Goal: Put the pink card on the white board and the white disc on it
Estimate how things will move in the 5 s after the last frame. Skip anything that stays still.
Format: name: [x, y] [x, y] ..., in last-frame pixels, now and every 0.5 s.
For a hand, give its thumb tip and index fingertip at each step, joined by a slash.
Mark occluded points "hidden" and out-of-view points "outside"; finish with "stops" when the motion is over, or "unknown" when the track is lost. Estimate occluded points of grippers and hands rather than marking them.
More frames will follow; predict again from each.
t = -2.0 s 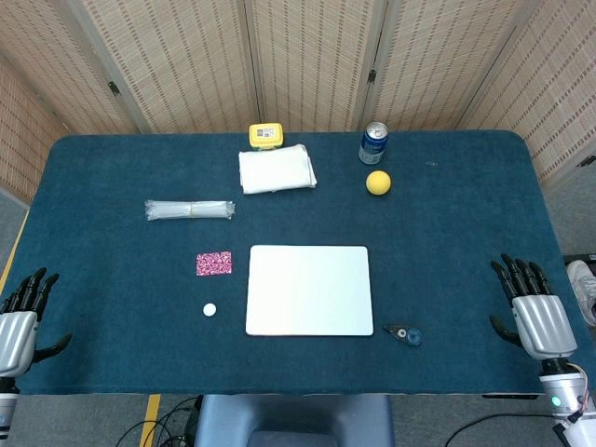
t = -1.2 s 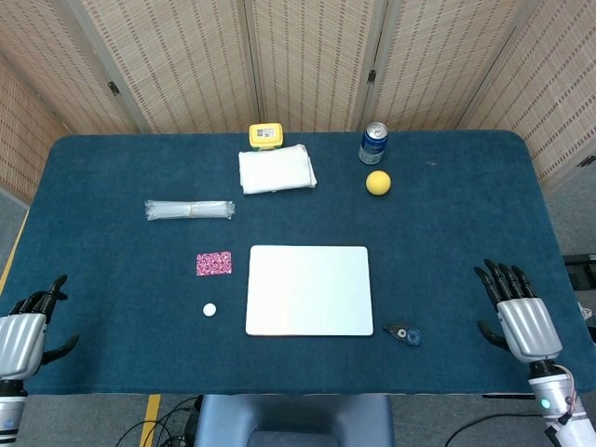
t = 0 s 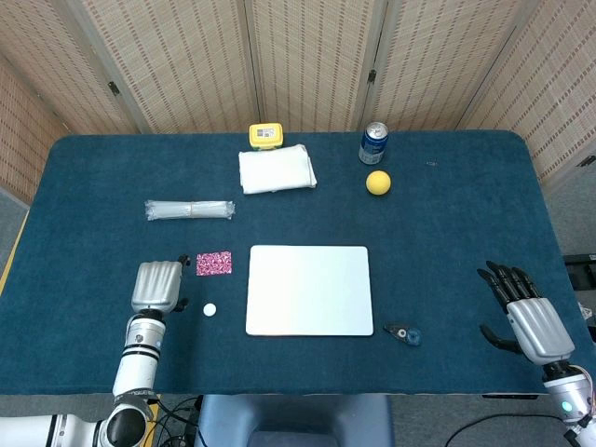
pink patterned card: [214, 264] [214, 264] [214, 264] [214, 264] [214, 264] [214, 264] [214, 264] [215, 267] [223, 269] [251, 277] [285, 290]
left robot hand: [186, 301]/[188, 261] [198, 291]/[200, 255] [213, 284]/[214, 251] [218, 279]/[221, 250] [214, 280]/[218, 251] [213, 278]/[216, 251] [213, 278]/[215, 252] [214, 280]/[217, 255] [221, 283]/[224, 257] [247, 291]/[252, 264] [281, 302]/[289, 274]
right robot hand: [481, 326]/[478, 270] [485, 323]/[482, 267] [491, 321]/[488, 265] [495, 318]/[494, 263] [493, 318]/[492, 263] [493, 318]/[491, 263] [493, 317]/[492, 262] [493, 318]/[491, 262] [491, 319]/[489, 264] [497, 318]/[497, 261] [506, 317]/[507, 259]

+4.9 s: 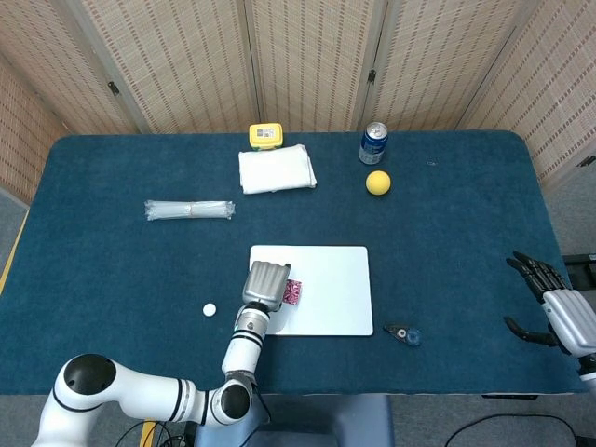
pink patterned card: [283, 290] [295, 292] [300, 293] stops
small white disc: [210, 309] [210, 309] hidden hidden [210, 309] [210, 309] [210, 309] [210, 309] [215, 309] [243, 306] [278, 301]
left robot hand: [279, 302]/[287, 277] [288, 304]/[299, 264] [259, 312]/[265, 274] [225, 319]/[228, 288] [213, 322]/[216, 294] [212, 321]/[213, 297] [211, 319]/[210, 300] [210, 318]/[210, 301] [216, 318]/[216, 300] [242, 316]/[244, 297] [277, 309]/[281, 291]
right robot hand: [505, 318]/[507, 259] [509, 316]/[511, 258] [504, 319]/[505, 261] [496, 326]/[493, 269] [491, 331]/[486, 275] [490, 332]/[485, 276] [489, 330]/[484, 274] [489, 329]/[485, 273] [490, 328]/[486, 272] [494, 322]/[492, 265] [495, 318]/[495, 263]

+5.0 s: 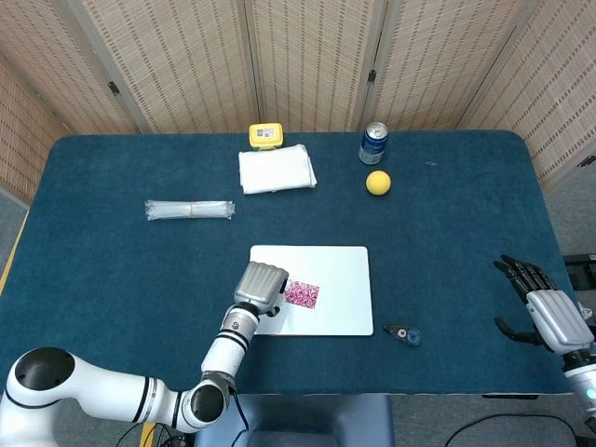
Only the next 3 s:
small white disc: [278, 301] [297, 297] [299, 292] stops
left robot hand: [277, 309]/[281, 291] [295, 306]/[301, 288] [296, 301]/[303, 284] [299, 303]/[305, 286] [298, 304]/[308, 281] [262, 311]/[277, 268] [135, 326]/[133, 268]
right robot hand: [495, 318]/[495, 263] [500, 314]/[501, 257] [497, 311]/[497, 256] [497, 312]/[497, 257] [496, 314]/[495, 258] [494, 318]/[492, 262] [485, 328]/[478, 274]

